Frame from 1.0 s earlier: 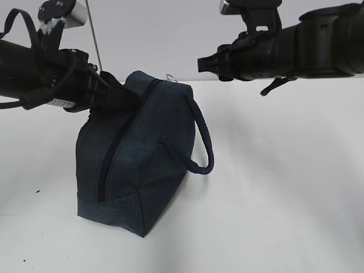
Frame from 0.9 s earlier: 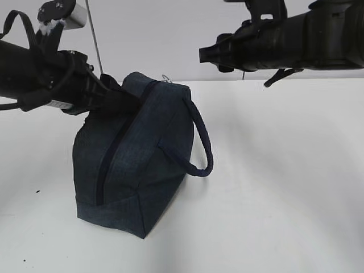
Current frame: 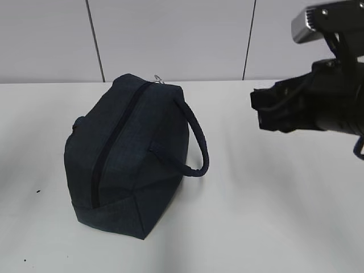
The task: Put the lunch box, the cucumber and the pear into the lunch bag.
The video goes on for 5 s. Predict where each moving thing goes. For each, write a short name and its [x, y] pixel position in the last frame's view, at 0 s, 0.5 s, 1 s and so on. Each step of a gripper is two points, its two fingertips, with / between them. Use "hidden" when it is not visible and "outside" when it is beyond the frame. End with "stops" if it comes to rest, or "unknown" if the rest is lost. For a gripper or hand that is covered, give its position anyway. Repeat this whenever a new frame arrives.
robot's right gripper: [250, 103]/[271, 95] [253, 173]/[274, 161] [270, 180]/[291, 167] [272, 179]/[292, 167] [271, 179]/[292, 166] [268, 178]/[289, 165] [280, 135]/[303, 120] [279, 125]/[302, 111] [306, 217]/[318, 198] outside outside

